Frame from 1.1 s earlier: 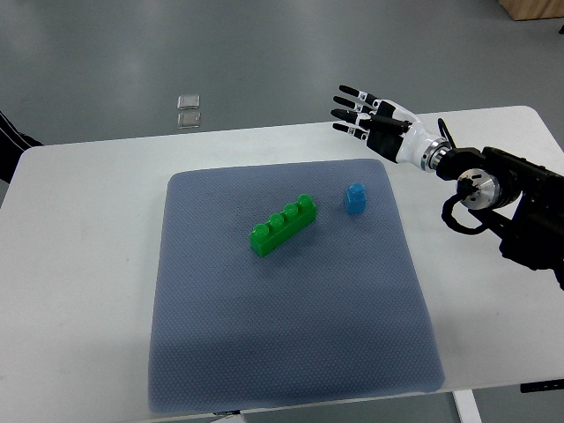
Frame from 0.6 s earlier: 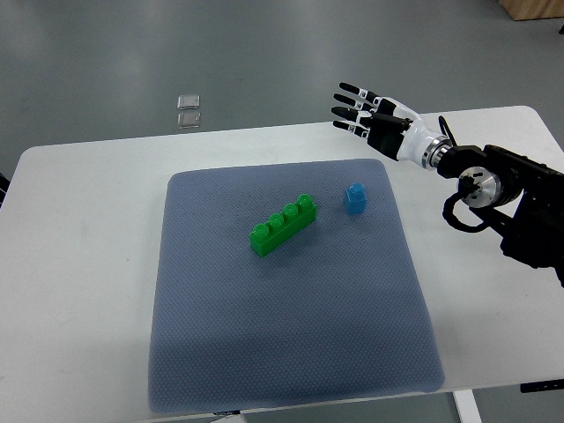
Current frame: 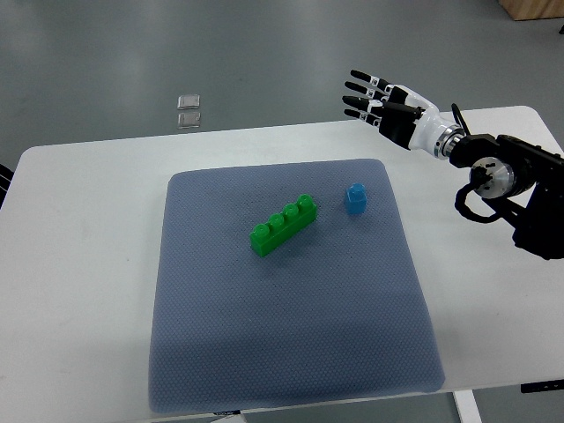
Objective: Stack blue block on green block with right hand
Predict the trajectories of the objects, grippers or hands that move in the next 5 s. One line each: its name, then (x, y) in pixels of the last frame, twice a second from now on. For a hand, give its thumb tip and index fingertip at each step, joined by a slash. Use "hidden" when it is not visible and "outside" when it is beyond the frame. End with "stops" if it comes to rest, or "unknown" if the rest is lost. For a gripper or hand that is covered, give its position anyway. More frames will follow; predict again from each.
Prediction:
small blue block: (355, 199) (355, 199) (355, 199) (355, 199) (355, 199) (355, 199) (355, 199) (355, 199) (355, 199) (345, 193) (322, 177)
white and black robot hand: (371, 110)/(352, 73) (360, 138)/(350, 94) (354, 162)/(347, 116) (357, 183)/(340, 138) (359, 203)/(334, 160) (363, 214)/(335, 177) (364, 210)/(341, 185) (362, 206)/(342, 188) (361, 204)/(343, 191) (353, 198)/(334, 185) (330, 182)/(310, 170)

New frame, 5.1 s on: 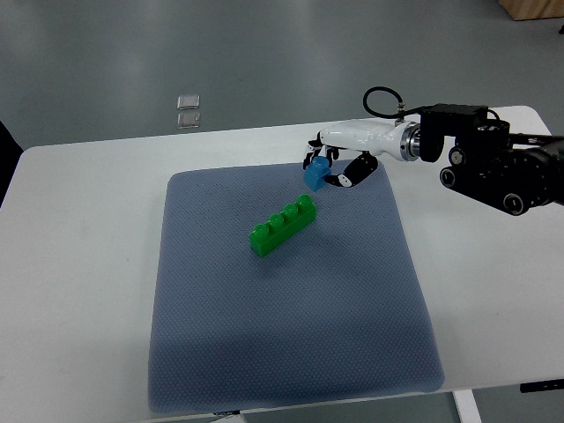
small blue block: (317, 174) (292, 194) (291, 201) (293, 204) stops
white and black robot hand: (325, 179)/(305, 167) (300, 197)/(278, 188) (301, 203)/(277, 195) (302, 206)/(278, 199) (300, 210)/(276, 203) (300, 212)/(276, 205) (301, 214)/(277, 206) (305, 219)/(276, 207) (300, 221)/(267, 202) (287, 189)/(260, 160) (301, 140)/(293, 106)

